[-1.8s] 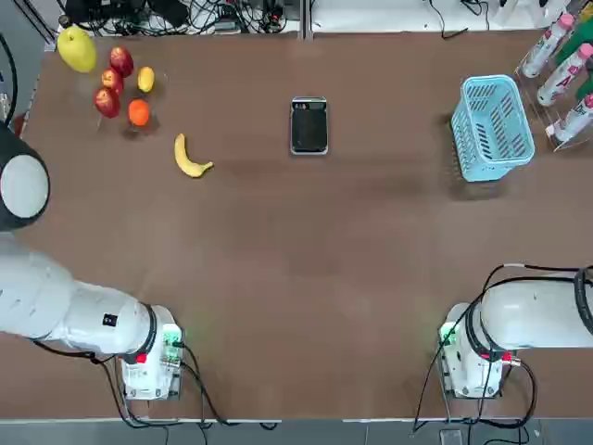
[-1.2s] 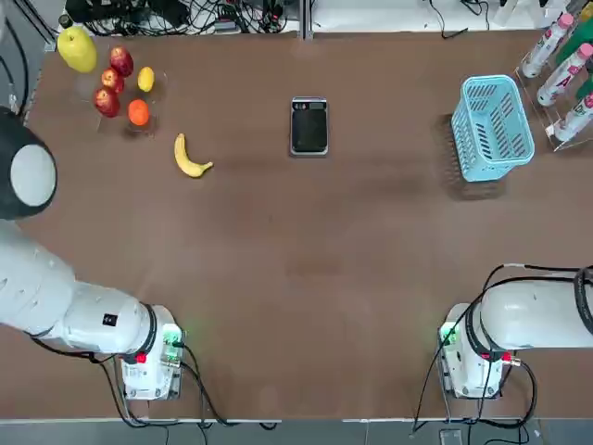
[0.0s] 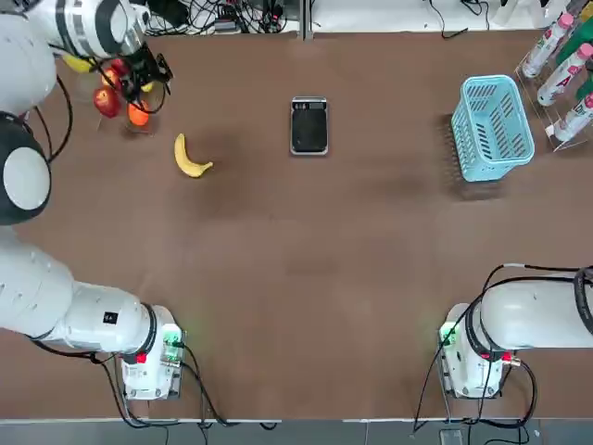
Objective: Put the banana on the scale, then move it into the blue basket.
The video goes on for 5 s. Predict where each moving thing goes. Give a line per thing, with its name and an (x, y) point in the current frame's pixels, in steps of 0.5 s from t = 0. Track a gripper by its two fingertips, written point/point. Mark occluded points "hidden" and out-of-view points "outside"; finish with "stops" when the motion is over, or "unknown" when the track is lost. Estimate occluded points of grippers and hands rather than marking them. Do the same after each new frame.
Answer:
yellow banana: (189, 160) (189, 160) (189, 160) (190, 160) (192, 158) (190, 135) (233, 117) (274, 106) (302, 120) (310, 130) (310, 130)
left gripper: (170, 94)/(142, 103) (186, 128)/(160, 139) (193, 147)/(169, 160) (196, 152)/(174, 164) (195, 155)/(181, 164) (194, 132)/(179, 141) (237, 114)/(222, 122) (278, 102)/(263, 110) (308, 116)/(293, 124) (316, 126)/(301, 134) (316, 126)/(301, 134)

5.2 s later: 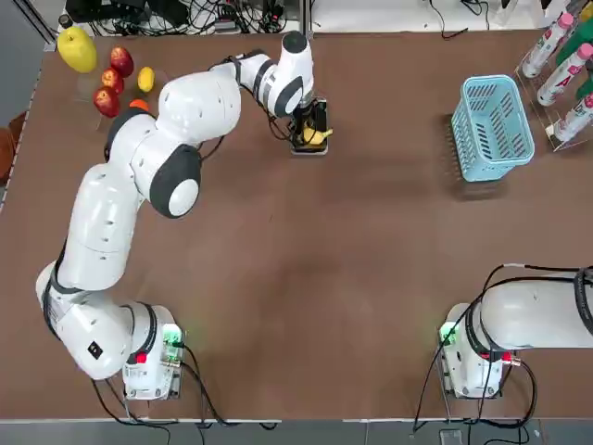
left gripper: (316, 126)/(301, 134) (317, 116)/(292, 129) (301, 90)/(274, 102) (255, 58)/(227, 65) (163, 46)/(132, 39) (127, 39)/(96, 37) outside outside outside outside outside
right gripper: (502, 6)/(542, 6) (504, 7)/(543, 7) (500, 8)/(539, 8) (472, 10)/(511, 9) (386, 22)/(421, 16) (324, 41)/(354, 32) (309, 75)/(338, 66) (294, 108)/(322, 100) (292, 121)/(319, 112) (293, 127)/(320, 119) (296, 131)/(317, 124)

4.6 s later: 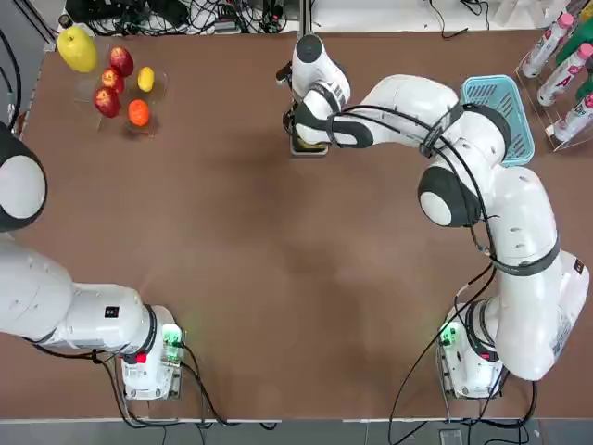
yellow banana: (309, 132) hidden hidden hidden (358, 77) (455, 41) (515, 78) (512, 109) (499, 124) (485, 147) (484, 150)
right gripper: (294, 129)/(320, 121) (297, 132)/(317, 125) (300, 135)/(314, 129) (301, 124)/(315, 117) (346, 79)/(362, 73) (438, 43)/(455, 36) (497, 77)/(513, 72) (496, 108)/(511, 102) (488, 108)/(507, 102) (484, 96)/(511, 92) (478, 62)/(507, 58)

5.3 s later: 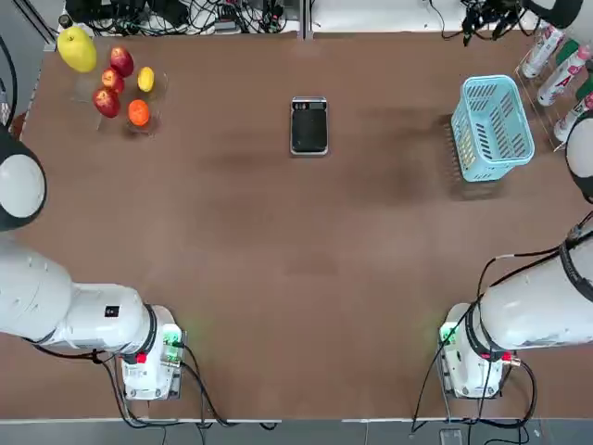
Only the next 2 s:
right gripper: (465, 44)/(496, 39) outside (502, 6)/(542, 3) stops

